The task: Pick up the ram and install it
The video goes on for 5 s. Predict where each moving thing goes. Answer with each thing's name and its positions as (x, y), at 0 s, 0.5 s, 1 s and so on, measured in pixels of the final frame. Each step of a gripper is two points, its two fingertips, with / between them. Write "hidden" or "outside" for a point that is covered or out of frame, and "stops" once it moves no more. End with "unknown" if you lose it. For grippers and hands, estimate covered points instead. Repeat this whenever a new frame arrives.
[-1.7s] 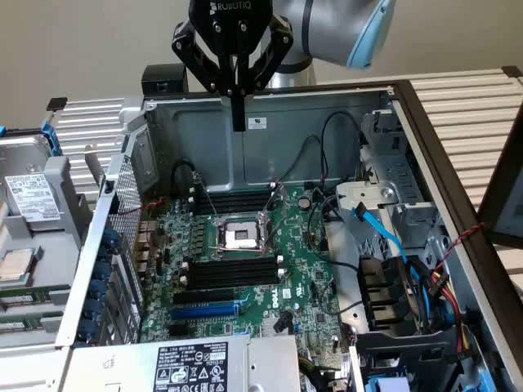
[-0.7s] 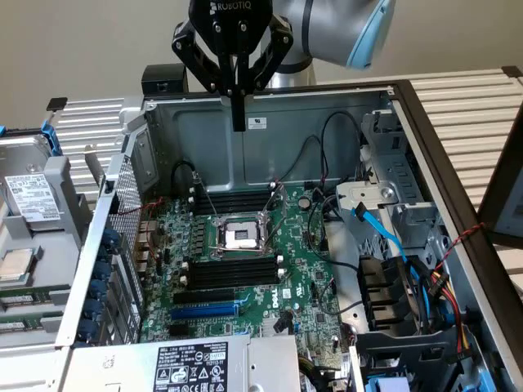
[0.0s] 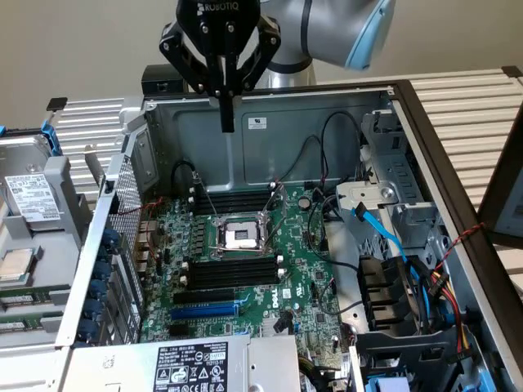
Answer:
black two-finger gripper: (225, 132)/(231, 132) (206, 134)/(212, 134) (187, 136)/(193, 136) (168, 139)/(175, 139) (149, 143)/(156, 142) (130, 147)/(137, 146) (112, 151)/(118, 150) (94, 155)/(100, 155) (75, 160)/(82, 159) (57, 164)/(64, 163) (40, 167)/(46, 166)

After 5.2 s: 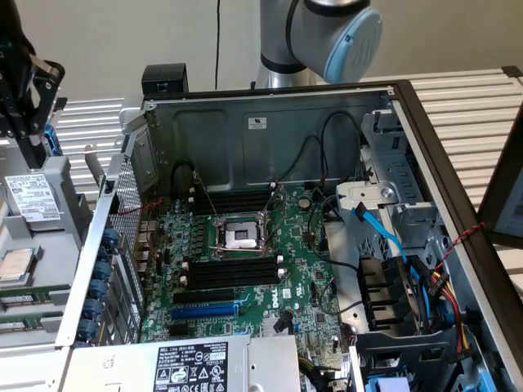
black two-finger gripper: (33, 168)/(39, 167) (14, 171)/(21, 170) outside outside outside outside outside outside outside outside outside

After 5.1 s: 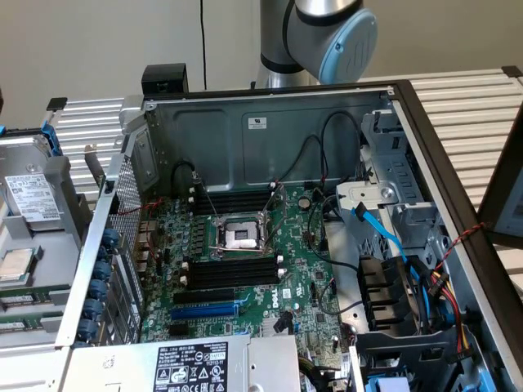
black two-finger gripper: outside outside (0, 204)/(0, 201) (0, 209)/(0, 205) (0, 216)/(1, 211) (0, 224)/(1, 217) (0, 230)/(2, 222) (0, 235)/(3, 225) (0, 238)/(5, 226) (0, 242)/(5, 229) (0, 247)/(4, 233)

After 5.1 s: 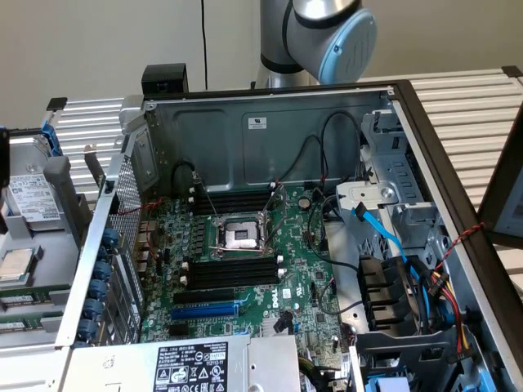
black two-finger gripper: (0, 248)/(3, 234) (0, 252)/(4, 237) (0, 257)/(5, 240) (0, 262)/(6, 245) (0, 267)/(7, 250) (0, 274)/(9, 256) (0, 282)/(10, 264) (2, 288)/(12, 270) (5, 294)/(16, 276) (8, 297)/(19, 278) (11, 299)/(22, 280)

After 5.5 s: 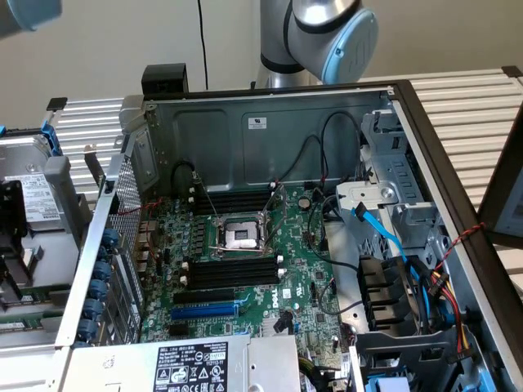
black two-finger gripper: (15, 302)/(25, 283) (17, 303)/(27, 284) (19, 306)/(28, 287) (21, 309)/(29, 291) (22, 312)/(32, 295) (22, 314)/(32, 298) (21, 315)/(31, 298) (23, 321)/(31, 300) (26, 326)/(32, 302) stops

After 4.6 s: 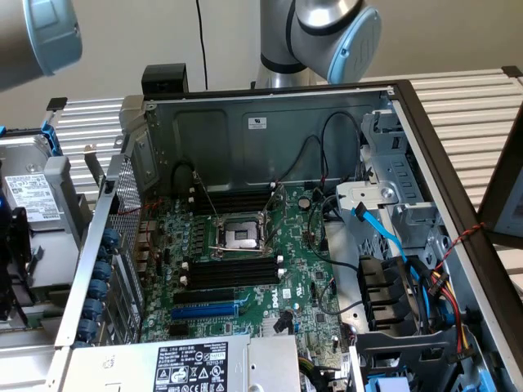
black two-finger gripper: (26, 325)/(34, 304) (27, 325)/(35, 305) (29, 325)/(35, 306) (30, 325)/(35, 306) (32, 324)/(36, 307) (32, 324)/(36, 309) (32, 324)/(36, 311) (32, 324)/(36, 313) stops

